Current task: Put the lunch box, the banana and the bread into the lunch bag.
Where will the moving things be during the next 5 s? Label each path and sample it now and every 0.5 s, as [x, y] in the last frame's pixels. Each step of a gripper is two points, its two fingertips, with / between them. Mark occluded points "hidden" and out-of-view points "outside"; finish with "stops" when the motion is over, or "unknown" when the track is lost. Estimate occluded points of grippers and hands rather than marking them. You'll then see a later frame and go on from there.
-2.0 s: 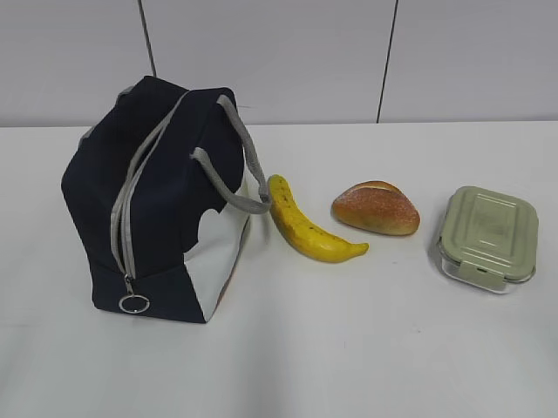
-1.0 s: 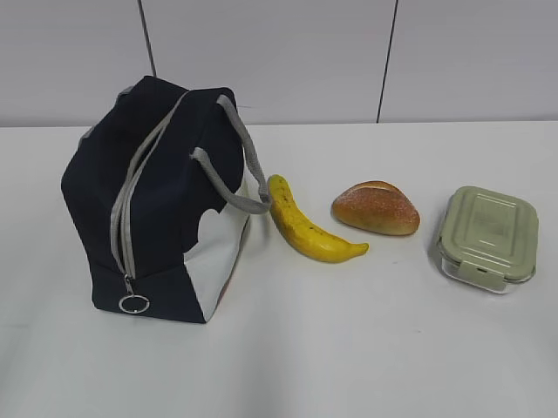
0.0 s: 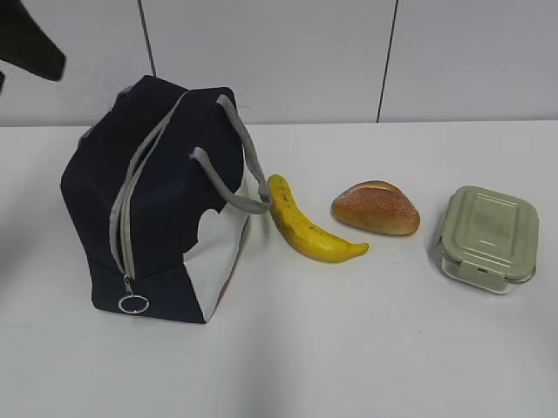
robot's left gripper: [4, 85]/[51, 71] [80, 105]/[114, 101] [105, 125]/[124, 123] [126, 124]/[126, 124] [134, 122]/[134, 122] stops
robot's right gripper: outside outside outside outside outside outside outside outside [535, 210]/outside [533, 224]/outside [519, 247]/[542, 262]

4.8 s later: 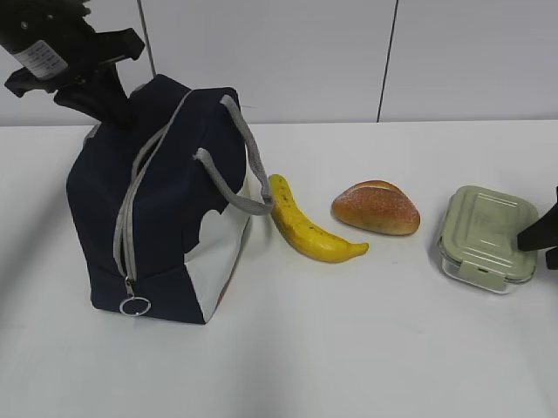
navy and white lunch bag: [163, 201] [163, 201] [163, 201] [163, 201] [163, 201] [163, 201] [165, 200] [171, 198] [174, 197] [175, 196] [182, 196]
green-lidded lunch box: [488, 239] [488, 239] [488, 239] [487, 238] [483, 237] [480, 235] [476, 220] [452, 172] [357, 83] [251, 77] [223, 128]
robot's left gripper: [133, 125]/[133, 125] [132, 125]/[132, 125] [131, 125]/[131, 125] [131, 126]/[131, 126] [131, 126]/[131, 126] [131, 126]/[131, 126] [133, 125]/[133, 125] [144, 116]/[144, 116] [149, 113]/[149, 113] stops
robot's right gripper: [521, 246]/[546, 261] [524, 235]/[545, 251] [515, 232]/[541, 253] [508, 231]/[533, 254] [499, 236]/[516, 254] [496, 232]/[510, 249] [495, 219]/[506, 237] [481, 169]/[493, 188] [396, 65]/[409, 91] [265, 43]/[285, 74] [248, 120]/[273, 142]

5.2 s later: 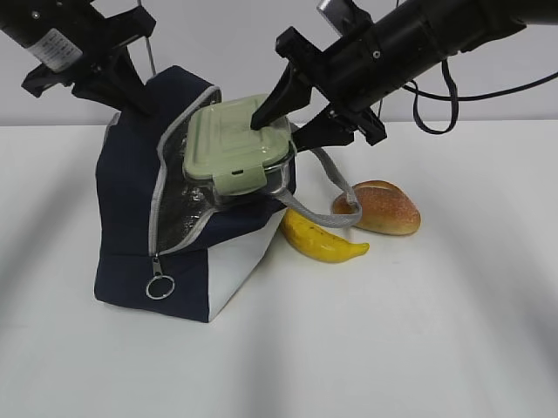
green-lidded lunch box: [239, 148] [216, 161] [197, 190] [197, 211] [195, 221] [194, 223] [194, 223] [194, 223] [194, 223] [191, 223] [188, 224]
robot's left gripper: [151, 112]/[151, 112] [153, 112]/[153, 112] [152, 112]/[152, 112] [157, 124]/[157, 124] stops
robot's right gripper: [257, 127]/[283, 147] [227, 140]/[257, 155] [174, 176]/[204, 187] [174, 201]/[207, 212] [197, 157]/[238, 158] [279, 86]/[318, 74] [345, 166]/[379, 145] [339, 236]/[366, 209] [316, 257]/[341, 231] [281, 240]/[307, 219] [284, 244]/[298, 232]

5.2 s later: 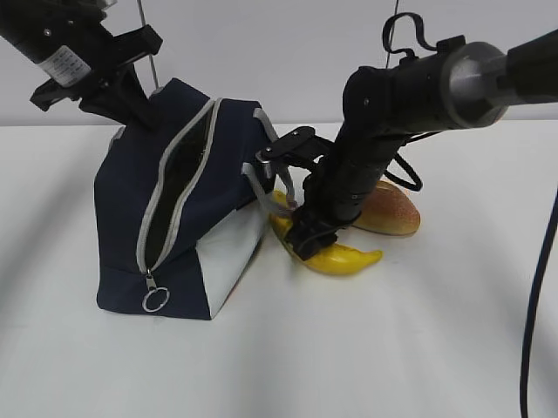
yellow banana: [316, 242] [373, 214] [349, 188] [260, 163] [207, 162] [191, 174] [179, 191] [173, 195] stops
robot's right gripper: [298, 253]/[311, 240] [349, 250]/[360, 234] [383, 165]/[399, 148] [233, 122]/[257, 126] [180, 126]/[204, 141] [182, 131]/[206, 150] [174, 129]/[215, 155] [270, 107]/[311, 108] [345, 136]/[379, 127] [381, 191]/[402, 165] [372, 223]/[387, 193]

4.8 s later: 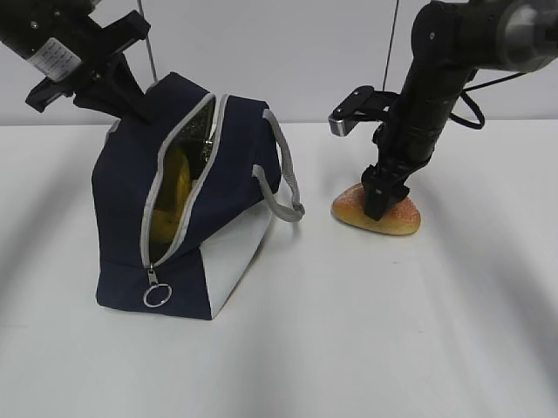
brown bread roll: [376, 208] [376, 203] [366, 134] [315, 63] [232, 96] [253, 158] [216, 161] [214, 159] [222, 163] [229, 168] [234, 171]
robot's right gripper: [374, 212]/[389, 182] [371, 231]/[382, 209] [376, 168]/[388, 150] [293, 35]/[317, 42] [220, 71]/[245, 85] [233, 163]/[261, 168] [200, 162]/[231, 166] [189, 159]/[236, 162] [192, 145]/[240, 144] [256, 93]/[290, 95] [277, 142]/[310, 146]

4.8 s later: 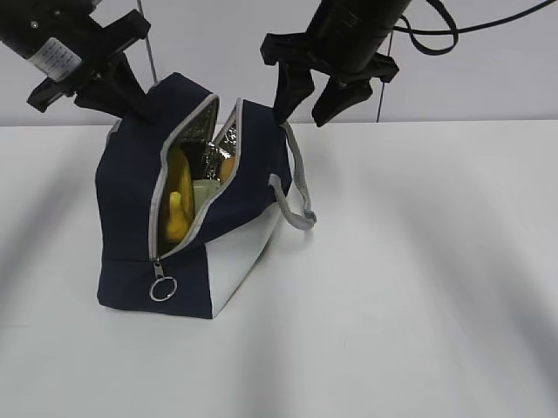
navy and white lunch bag: [188, 197] [188, 197] [188, 197] [188, 196] [209, 172] [270, 157] [275, 175] [275, 175] [270, 172] [277, 174] [281, 174]
yellow banana: [177, 195] [177, 195] [177, 195] [178, 195] [201, 187] [271, 167] [275, 172] [276, 172] [274, 172] hidden hidden
brown bread roll: [234, 171] [234, 171] [234, 171] [236, 173] [233, 154] hidden hidden hidden hidden hidden hidden
robot's left gripper: [154, 120]/[154, 120] [154, 120]/[154, 120] [154, 120]/[154, 120] [154, 120]/[154, 120] [179, 101]/[179, 101] [231, 88]/[231, 88] [239, 107]/[239, 107] [234, 109]/[234, 109] [200, 123]/[215, 107] [165, 96]/[182, 76] [137, 74]/[157, 56]
robot's right gripper: [278, 117]/[311, 118] [261, 157]/[293, 165] [254, 152]/[284, 162] [266, 157]/[267, 158] [278, 107]/[278, 107] [318, 89]/[319, 90] [310, 112]/[311, 112] [310, 115]/[311, 115] [306, 111]/[334, 112] [319, 48]/[353, 45] [310, 107]/[343, 90]

